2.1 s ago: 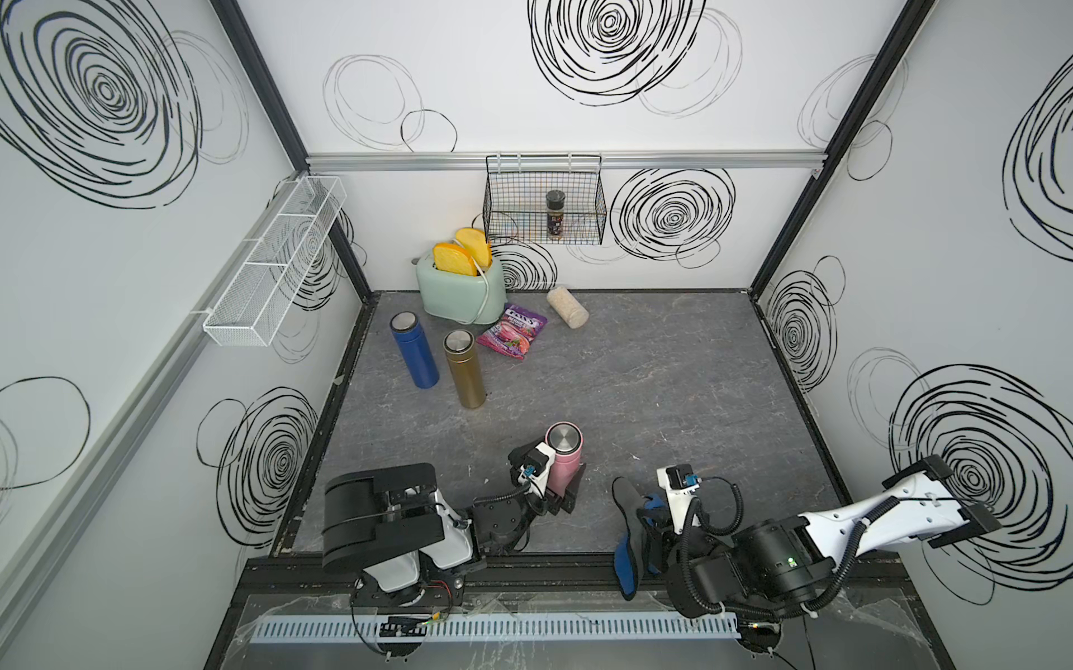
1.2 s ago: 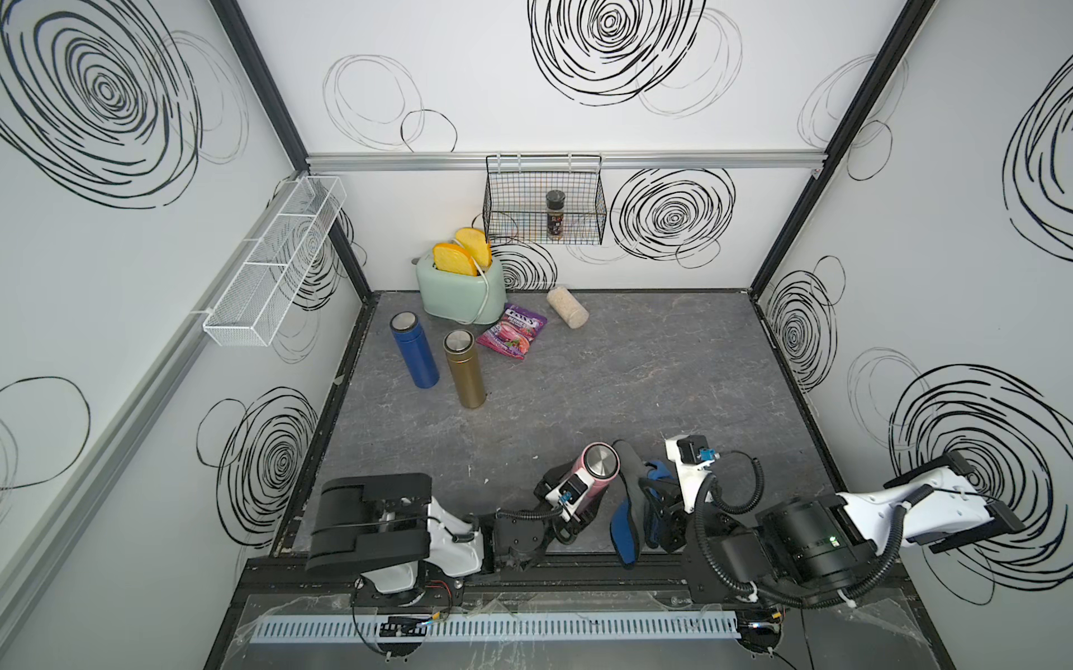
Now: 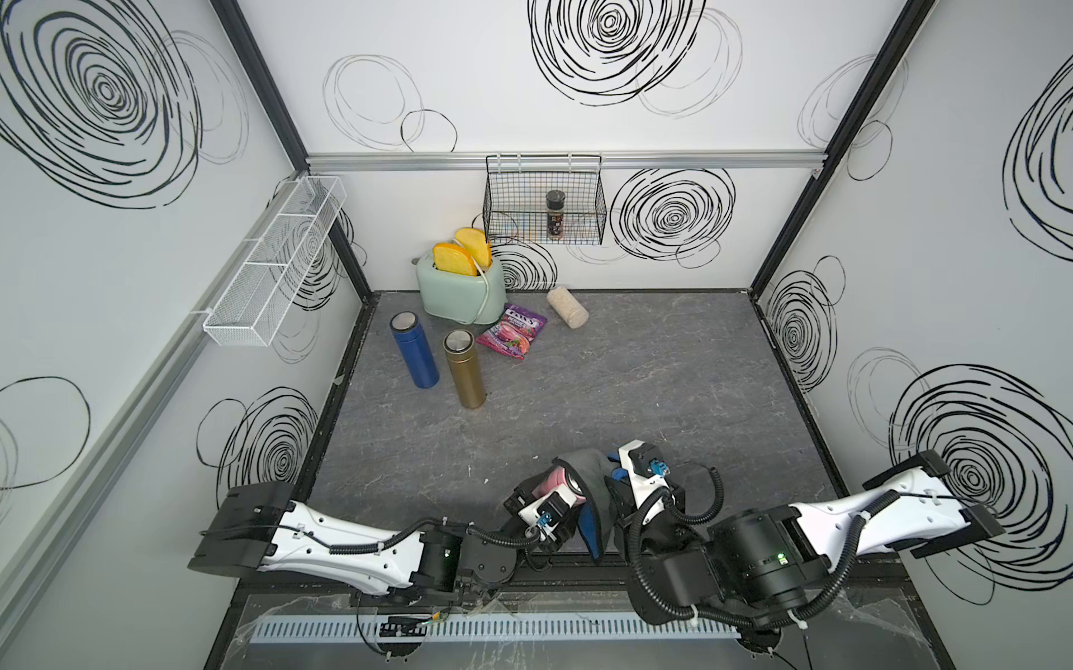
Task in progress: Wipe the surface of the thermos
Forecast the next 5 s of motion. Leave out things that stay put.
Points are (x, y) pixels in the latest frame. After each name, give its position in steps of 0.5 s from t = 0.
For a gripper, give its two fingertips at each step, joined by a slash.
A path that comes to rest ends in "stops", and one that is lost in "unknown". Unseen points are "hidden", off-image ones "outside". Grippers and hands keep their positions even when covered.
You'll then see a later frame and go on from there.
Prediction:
pink thermos: (560, 494) (567, 492) (567, 494) (564, 496) (564, 497) (572, 497) (547, 481) (523, 465) (513, 458) stops
blue and grey cloth: (595, 502) (595, 484) (587, 477) (581, 470) (591, 471) (646, 489) (611, 510) (576, 531) (574, 529) (576, 534) (596, 516)
left gripper: (542, 476)/(580, 504) (550, 481)/(585, 505) (548, 481)/(585, 507) (542, 486)/(582, 509) (541, 488)/(580, 512) (550, 479)/(587, 514) (525, 472)/(559, 489) (501, 465)/(531, 464) (491, 461)/(520, 453) (488, 460)/(517, 450) (498, 448)/(531, 448)
right gripper: (607, 479)/(615, 474) (601, 478)/(609, 472) (585, 477)/(594, 470) (570, 478)/(579, 472) (580, 480)/(588, 474) (655, 479)/(661, 472) (619, 496)/(624, 489) (583, 513)/(588, 506) (576, 513)/(581, 507) (574, 515)/(579, 509) (601, 498)/(606, 491)

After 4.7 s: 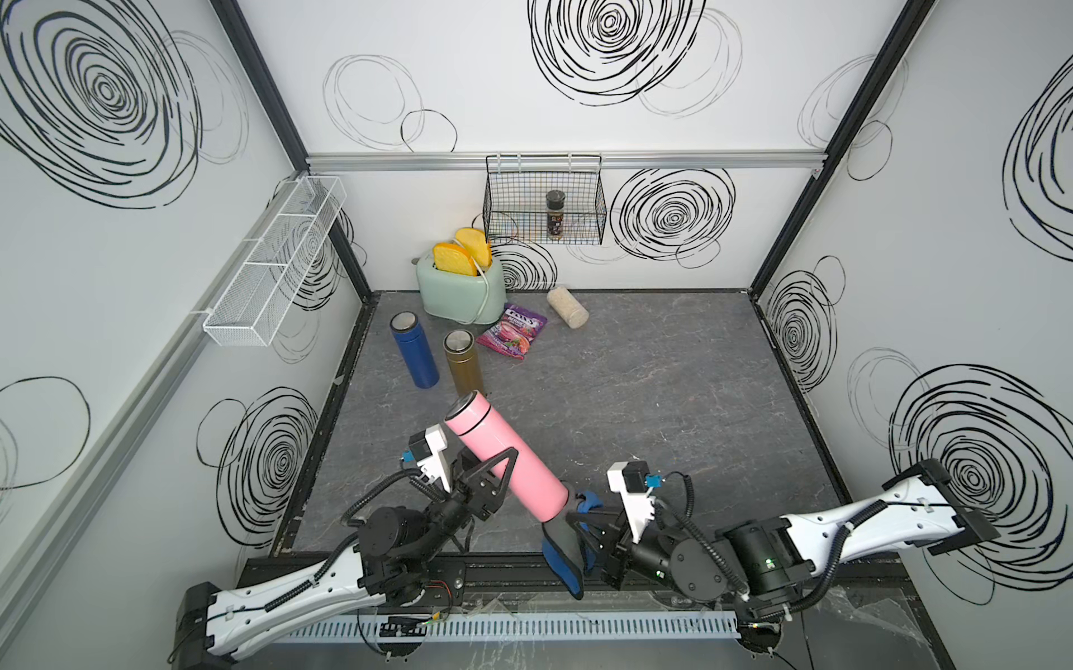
pink thermos: (508, 456) (517, 446) (521, 417) (524, 388) (528, 368) (531, 365) (530, 377) stops
blue and grey cloth: (572, 541) (606, 504) (616, 485) (627, 467) (632, 456) (632, 456) (634, 456) (636, 446) (639, 436) (639, 428) (689, 411)
left gripper: (486, 459)/(515, 449) (502, 439)/(537, 442) (504, 413)/(540, 416) (507, 387)/(543, 391) (510, 370)/(547, 375) (511, 365)/(550, 368) (505, 365)/(557, 363) (503, 372)/(554, 373) (501, 380)/(552, 383) (462, 380)/(509, 377) (431, 388)/(477, 389)
right gripper: (568, 519)/(573, 513) (614, 487)/(619, 480) (624, 469)/(627, 462) (634, 451)/(635, 443) (640, 441)/(640, 432) (640, 441)/(640, 432) (646, 442)/(646, 434) (641, 427)/(641, 418) (637, 411)/(637, 403) (634, 407)/(634, 397) (665, 382)/(665, 374)

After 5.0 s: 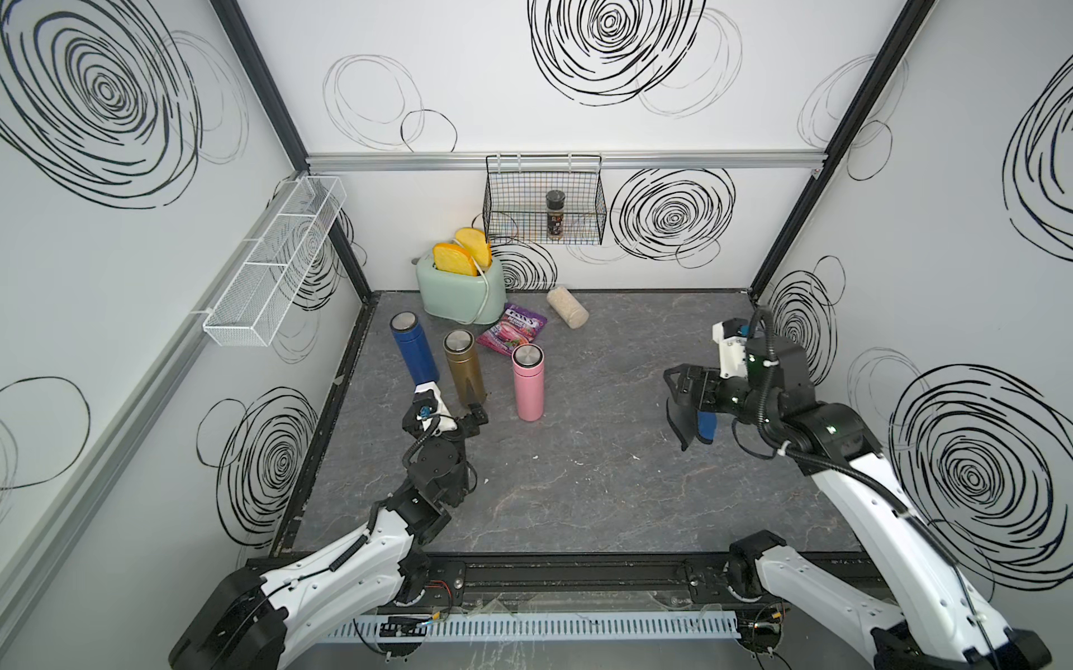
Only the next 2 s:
blue and grey cloth: (692, 410) (664, 435) stops
left gripper: (429, 389)/(474, 390) (397, 399)/(440, 387) (392, 396)/(438, 388) (406, 383)/(449, 384) (412, 375)/(454, 379)
right gripper: (667, 380)/(667, 372) (666, 399)/(665, 377) (680, 409)/(681, 383) (694, 423)/(702, 396) (681, 415)/(682, 384)

